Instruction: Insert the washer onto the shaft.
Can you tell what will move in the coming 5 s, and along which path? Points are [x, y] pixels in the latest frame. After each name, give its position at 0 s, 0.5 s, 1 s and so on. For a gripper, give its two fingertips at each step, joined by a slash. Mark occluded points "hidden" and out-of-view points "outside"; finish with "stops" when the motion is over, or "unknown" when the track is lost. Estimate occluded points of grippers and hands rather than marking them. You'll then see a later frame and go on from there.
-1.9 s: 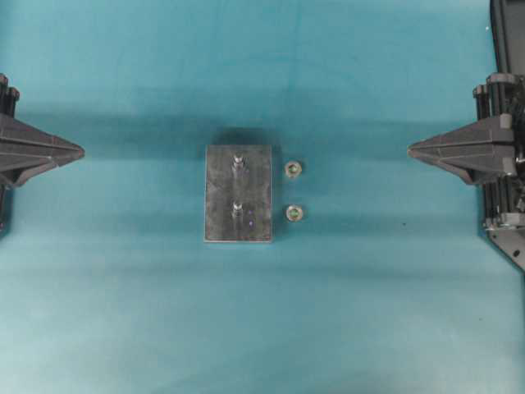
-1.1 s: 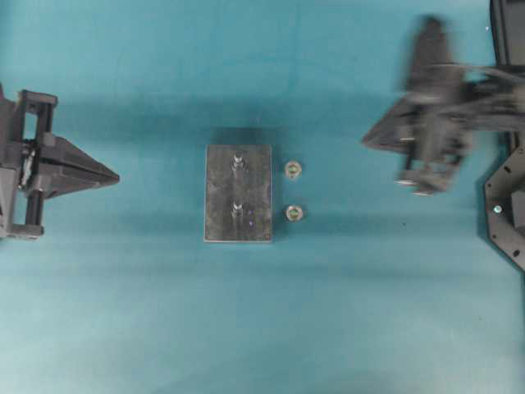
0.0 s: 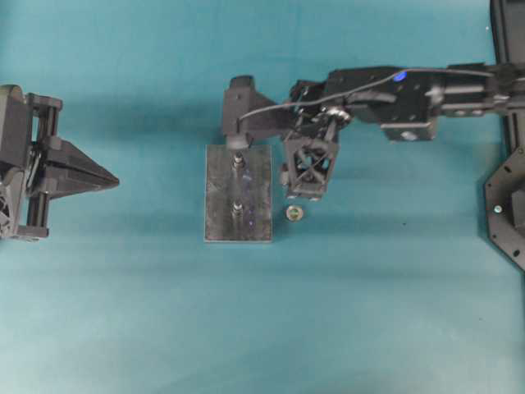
robot's right gripper: [290, 180]/[292, 139] [287, 184]/[289, 144] [291, 184]/[293, 145] [293, 184]/[296, 147] [294, 175]/[296, 159] [295, 175]/[297, 159] [278, 159]/[280, 141] [251, 153]/[253, 135] [238, 157]/[240, 139] [238, 159]/[239, 142] [239, 162]/[241, 141]

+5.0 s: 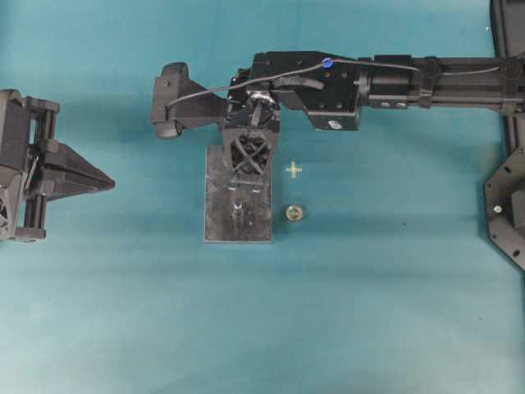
robot's right gripper: [239, 164]/[241, 140] [233, 183]/[238, 142] [232, 184]/[237, 145] [240, 170]/[246, 132] [276, 201]/[278, 162] [292, 231]/[294, 193] [294, 233]/[297, 196] [295, 230]/[298, 195] [296, 223]/[298, 206] [285, 208]/[287, 190] [247, 200]/[248, 181]

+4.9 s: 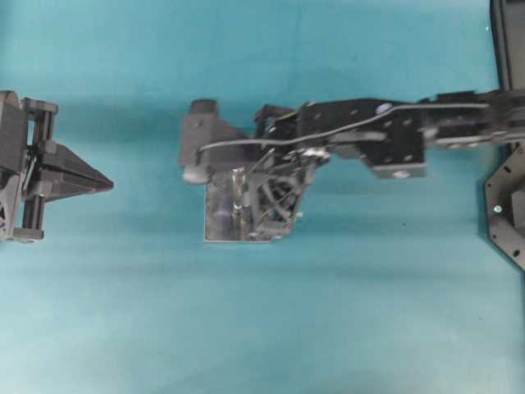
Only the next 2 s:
robot's right gripper: [250, 197]/[251, 177] [239, 210]/[240, 191] [241, 210]/[241, 191] [241, 210]/[242, 192] [237, 224]/[239, 181]

